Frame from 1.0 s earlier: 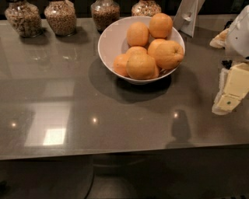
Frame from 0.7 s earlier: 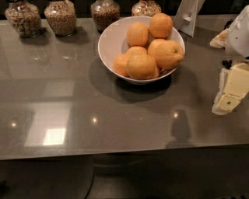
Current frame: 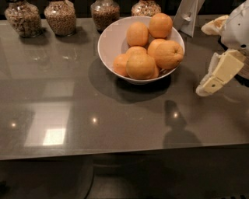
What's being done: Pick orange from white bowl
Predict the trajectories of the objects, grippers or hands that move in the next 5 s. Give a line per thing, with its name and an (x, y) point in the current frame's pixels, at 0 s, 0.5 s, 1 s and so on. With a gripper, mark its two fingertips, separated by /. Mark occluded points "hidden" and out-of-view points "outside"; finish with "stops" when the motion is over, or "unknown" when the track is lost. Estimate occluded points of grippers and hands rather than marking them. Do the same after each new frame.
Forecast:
robot gripper: (199, 92)/(203, 30) (186, 79)/(195, 19) (174, 66)/(187, 9) (171, 70)/(186, 13) (171, 73)/(186, 19) (169, 67)/(182, 31) (169, 61)/(177, 39) (165, 65)/(174, 40) (162, 68)/(172, 42) stops

